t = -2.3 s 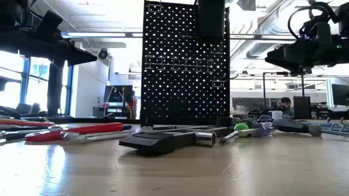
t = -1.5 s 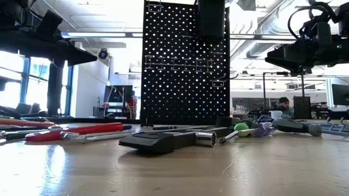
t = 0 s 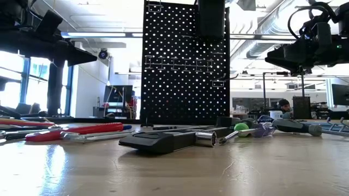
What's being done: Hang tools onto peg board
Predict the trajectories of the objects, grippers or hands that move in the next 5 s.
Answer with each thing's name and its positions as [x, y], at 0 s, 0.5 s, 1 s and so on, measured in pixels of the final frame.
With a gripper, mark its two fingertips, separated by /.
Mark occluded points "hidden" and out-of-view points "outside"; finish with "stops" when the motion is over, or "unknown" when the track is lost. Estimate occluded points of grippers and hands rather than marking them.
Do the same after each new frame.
robot's left gripper: [93, 55]/[97, 58] [93, 55]/[97, 58] [93, 55]/[97, 58] [93, 55]/[97, 58] [93, 55]/[97, 58] [93, 55]/[97, 58] [93, 54]/[97, 57] [93, 45]/[98, 41] outside [108, 7]/[107, 2] [132, 37]/[129, 29]

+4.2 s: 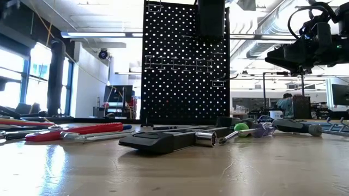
silver wrench: [98, 136] [98, 136] [98, 136] [98, 136] [98, 136] [98, 136] [98, 136] [98, 136] [98, 136] [100, 136] [108, 137]
robot's left gripper: outside [102, 46]/[99, 43] outside outside outside [137, 13]/[138, 11] [118, 69]/[116, 67] [117, 84]/[115, 75] [106, 97]/[105, 89] [98, 118]/[101, 122] [99, 138]/[104, 143]

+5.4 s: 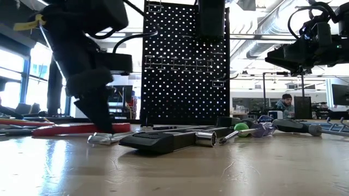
red utility knife: [82, 129] [107, 85] [159, 20] hidden hidden hidden hidden hidden hidden hidden hidden
robot's left gripper: [103, 132]/[104, 135] [129, 84]/[130, 83] [171, 11]/[174, 7] outside outside outside outside outside outside outside outside
robot's right gripper: [267, 55]/[265, 60] [267, 55]/[265, 60] [267, 55]/[265, 60] [267, 55]/[265, 60] [267, 55]/[265, 60] [267, 55]/[265, 60] [267, 55]/[265, 60] [267, 55]/[265, 60] [267, 55]/[265, 60] [267, 55]/[265, 60] [267, 45]/[265, 50]

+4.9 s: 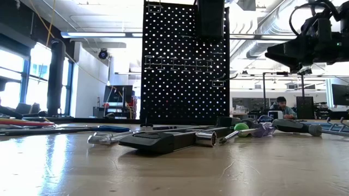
green and black screwdriver: [241, 130] [241, 130] [241, 130] [241, 130] [242, 128] [243, 127] [236, 127] [225, 125] [219, 123] [202, 102] [184, 81]
clear and blue screwdriver: [256, 131] [256, 131] [256, 131] [256, 131] [260, 130] [263, 130] [262, 131] [265, 132] stops
robot's left gripper: outside [190, 28]/[190, 27] [183, 67]/[185, 67] [182, 70]/[183, 70] [182, 71]/[183, 70] [182, 71]/[183, 70] [183, 69]/[184, 69] [184, 68]/[186, 67] [189, 70]/[189, 66] [199, 77]/[201, 71] [203, 70]/[204, 58]
robot's right gripper: [267, 50]/[265, 55] [273, 41]/[268, 49] [264, 33]/[258, 40] [248, 82]/[242, 83] [251, 120]/[242, 118] [262, 128]/[248, 125] [264, 129]/[247, 125] [268, 144]/[256, 141] [257, 129]/[248, 127] [232, 93]/[225, 90] [216, 74]/[209, 71]

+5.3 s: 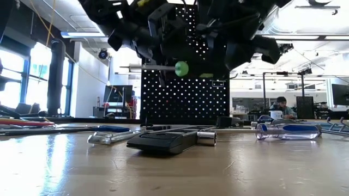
green and black screwdriver: [173, 69] [149, 70] [152, 81] [157, 83] [174, 55] [175, 9] [169, 4] [178, 3] [190, 4] [193, 6] [194, 6]
robot's left gripper: [201, 76]/[203, 63] [202, 83]/[204, 71] [202, 81]/[203, 74] [206, 73]/[206, 68] [216, 35]/[216, 30] outside outside outside outside outside outside
robot's right gripper: [209, 79]/[202, 75] [189, 73]/[183, 69] [192, 72]/[186, 68] [209, 62]/[201, 55] [238, 23]/[230, 26] outside/[221, 1] outside outside outside outside/[184, 0] outside

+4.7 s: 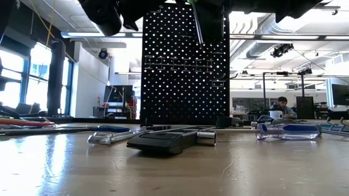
green and black screwdriver: [194, 6] [194, 6] [202, 4] [203, 4] [203, 4] [196, 3] [188, 2] [187, 11] [188, 20] [188, 24] [188, 32]
robot's left gripper: outside outside outside outside outside outside outside outside outside [193, 1]/[196, 1] [191, 8]/[195, 8]
robot's right gripper: outside outside outside outside outside [197, 12]/[199, 18] [201, 22]/[202, 27] [208, 29]/[209, 34] [211, 32]/[212, 36] stops

